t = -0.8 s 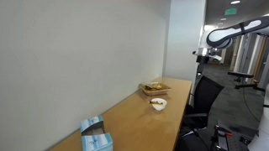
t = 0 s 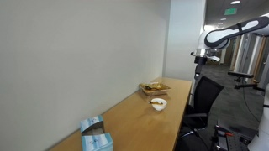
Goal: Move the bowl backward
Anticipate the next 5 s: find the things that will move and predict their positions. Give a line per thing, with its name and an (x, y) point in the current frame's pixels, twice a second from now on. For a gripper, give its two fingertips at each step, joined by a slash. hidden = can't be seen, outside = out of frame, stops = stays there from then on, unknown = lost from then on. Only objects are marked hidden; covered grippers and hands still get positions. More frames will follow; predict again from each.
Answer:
white bowl: (159, 104) (159, 104) (159, 104) (159, 104) (159, 104) (159, 104) (161, 104) (161, 104) (157, 103) (154, 101) (149, 102)
gold and black stick packet: (156, 103) (156, 103) (156, 103) (156, 103) (156, 103) (156, 103) (158, 103) (160, 102) (157, 102) (154, 101) (149, 102)
gripper: (195, 78)/(196, 79) (178, 85)/(178, 86) (169, 92)/(168, 93) (165, 96)/(165, 97) (164, 99)/(164, 100) (163, 102)/(163, 102) (162, 102)/(162, 103) (161, 100)/(161, 100) (156, 97)/(156, 97) (152, 98)/(152, 98) (148, 99)/(148, 99)

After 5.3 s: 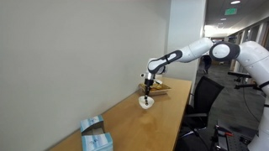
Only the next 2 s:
gripper: (146, 99)/(146, 99) (145, 101)/(145, 101) (145, 100)/(145, 101) (146, 91)/(147, 93) (152, 82)/(152, 83)

